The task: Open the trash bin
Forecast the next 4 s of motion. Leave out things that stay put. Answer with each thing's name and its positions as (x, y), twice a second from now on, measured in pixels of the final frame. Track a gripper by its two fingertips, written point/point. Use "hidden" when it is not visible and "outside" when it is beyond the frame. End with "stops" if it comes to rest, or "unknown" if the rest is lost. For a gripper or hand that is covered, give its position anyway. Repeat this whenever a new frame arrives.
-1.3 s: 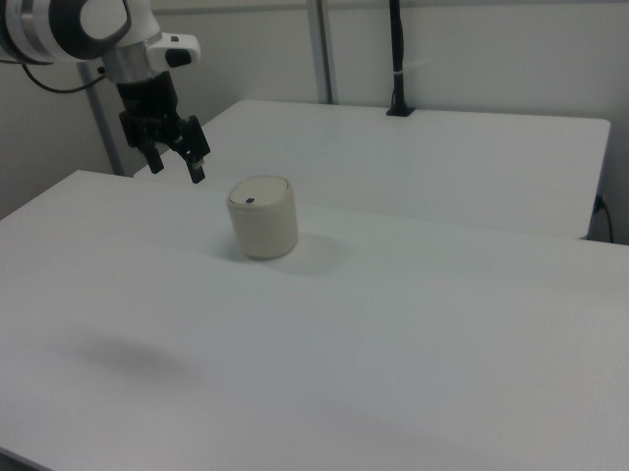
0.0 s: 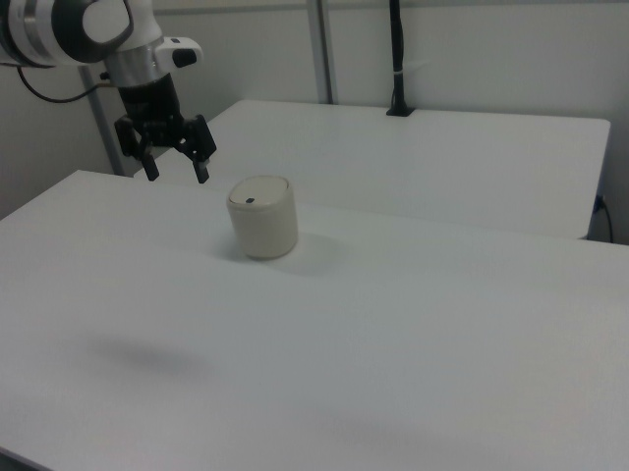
gripper: (204, 181)/(159, 179) (214, 193)/(185, 193) (238, 173)/(238, 173) (247, 181)/(247, 181) (247, 192)/(246, 192) (253, 190)/(252, 190) (245, 159)/(242, 155) (211, 164)/(191, 145) (194, 181)/(157, 169)

